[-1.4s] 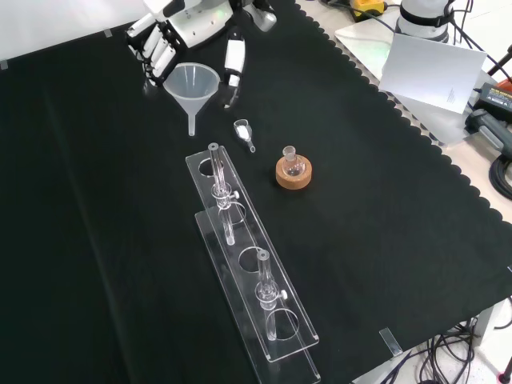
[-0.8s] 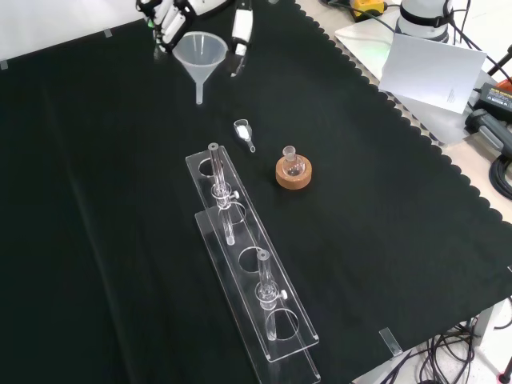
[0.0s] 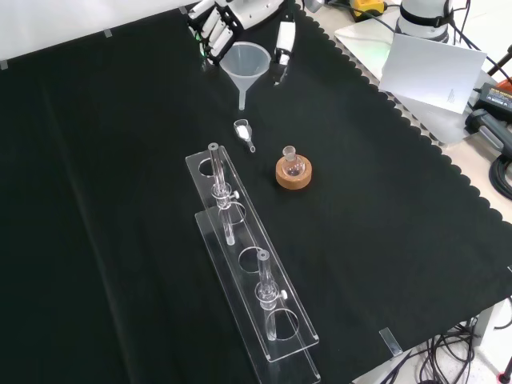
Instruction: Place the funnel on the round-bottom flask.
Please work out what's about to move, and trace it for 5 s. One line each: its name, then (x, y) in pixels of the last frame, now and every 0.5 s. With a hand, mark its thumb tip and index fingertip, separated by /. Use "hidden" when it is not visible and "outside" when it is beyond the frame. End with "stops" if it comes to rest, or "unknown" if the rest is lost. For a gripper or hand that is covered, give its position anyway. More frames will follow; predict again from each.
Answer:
translucent plastic funnel: (244, 68) (263, 95) (276, 112) (280, 113) (281, 112) (281, 113) (280, 118) (280, 124) (284, 127) (289, 132) (293, 135)
white five-fingered robot hand: (278, 82)/(206, 69) (295, 108)/(228, 98) (308, 125)/(243, 117) (311, 127)/(248, 120) (312, 125)/(251, 120) (311, 126)/(252, 120) (309, 131)/(250, 127) (309, 136)/(249, 132) (312, 139)/(253, 135) (317, 144)/(259, 138) (321, 149)/(263, 142)

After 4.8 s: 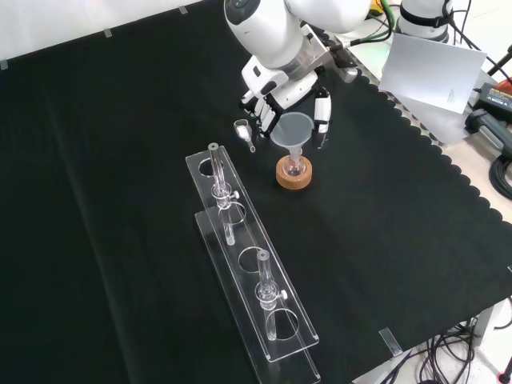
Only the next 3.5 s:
white five-fingered robot hand: (319, 146)/(262, 140) (322, 149)/(264, 142) (322, 147)/(266, 140) (323, 148)/(266, 141) (324, 147)/(265, 140) (325, 146)/(264, 140) (326, 148)/(258, 142) (329, 150)/(251, 145)

